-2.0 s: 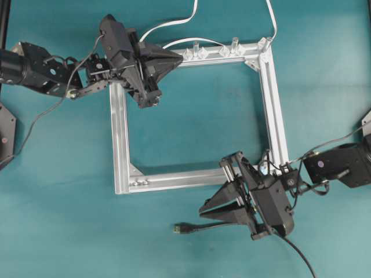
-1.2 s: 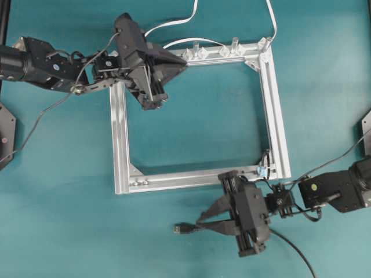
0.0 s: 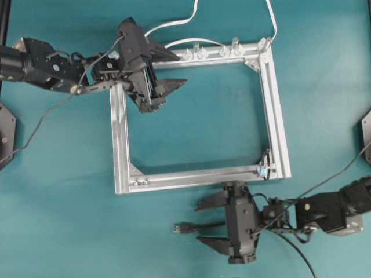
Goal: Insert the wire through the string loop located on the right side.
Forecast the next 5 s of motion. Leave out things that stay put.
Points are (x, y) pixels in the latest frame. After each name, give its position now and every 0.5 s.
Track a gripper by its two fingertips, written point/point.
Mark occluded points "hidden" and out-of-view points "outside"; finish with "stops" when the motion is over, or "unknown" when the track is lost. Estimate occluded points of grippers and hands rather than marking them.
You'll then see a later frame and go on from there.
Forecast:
black USB wire: (252, 228) (252, 228) (262, 228) (263, 228) (277, 228) (287, 222) (309, 219) (317, 216) (330, 204) (332, 193) (329, 179)
robot's left gripper: (177, 55)/(187, 86) (175, 57)/(185, 87) (175, 57)/(184, 88) (175, 57)/(185, 87) (176, 56)/(186, 86) (177, 57)/(187, 87) (171, 58)/(180, 89) (170, 59)/(179, 90) (171, 61)/(180, 91) (174, 59)/(183, 90) (174, 59)/(183, 90)
robot's right gripper: (196, 243)/(195, 209) (193, 245)/(192, 213) (208, 229)/(208, 225) (209, 229)/(209, 224) (217, 237)/(216, 232) (226, 230)/(225, 225) (250, 229)/(248, 224) (279, 222)/(277, 217) (315, 212)/(313, 207) (320, 199)/(318, 194) (313, 184)/(312, 180)

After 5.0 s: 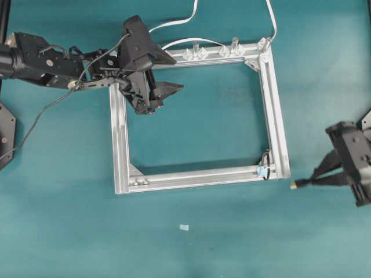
black USB wire: (329, 178) (326, 153) (327, 148) (327, 148) (327, 148) (327, 151) (328, 158) (328, 158) stops
robot's left gripper: (174, 59)/(183, 90) (174, 59)/(183, 90) (174, 59)/(183, 90) (174, 59)/(183, 89) (174, 59)/(183, 89) (174, 59)/(183, 89) (174, 58)/(183, 89) (174, 59)/(184, 90) (173, 96)/(177, 129) (175, 119)/(175, 153) (215, 138)/(214, 171)
robot's right gripper: (312, 182)/(311, 178) (307, 155)/(306, 150) (310, 153)/(309, 148) (309, 153)/(309, 148) (310, 153)/(309, 148) (310, 156)/(310, 151) (311, 165)/(310, 160) (310, 164)/(309, 160) (309, 164)/(308, 159) stops

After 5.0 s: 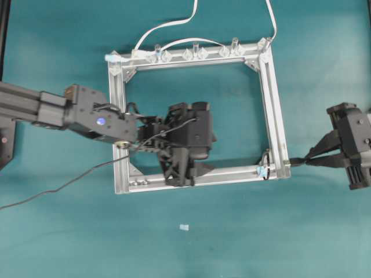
black USB wire: (326, 156) (325, 156) (341, 169) (337, 178) (331, 178) (330, 178) (330, 178) (330, 178) (330, 179) (328, 180) (327, 182)
robot's left gripper: (215, 138)/(214, 171) (223, 144)/(221, 178) (222, 144)/(221, 178) (218, 144)/(216, 178) (218, 144)/(216, 178) (220, 152)/(217, 185) (225, 154)/(222, 188) (246, 156)/(243, 190) (254, 158)/(252, 188) (253, 164)/(252, 177) (253, 164)/(252, 177)
robot's right gripper: (307, 163)/(306, 158) (307, 163)/(306, 158) (293, 163)/(292, 158) (272, 170)/(271, 166) (262, 172)/(261, 167) (262, 172)/(261, 167) (262, 172)/(261, 167) (262, 172)/(261, 167) (262, 172)/(262, 167) (262, 170)/(262, 165) (268, 184)/(264, 150)

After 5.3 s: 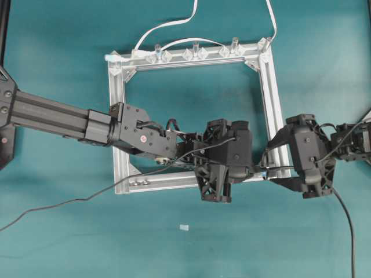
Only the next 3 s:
black USB wire: (326, 183) (281, 185) (261, 176) (248, 169) (239, 166) (244, 163) (255, 158)
robot's left gripper: (253, 164)/(252, 177) (199, 169)/(197, 182) (155, 175)/(153, 188) (122, 172)/(120, 185) (98, 179)/(95, 193) (89, 177)/(87, 190) (89, 170)/(85, 198)

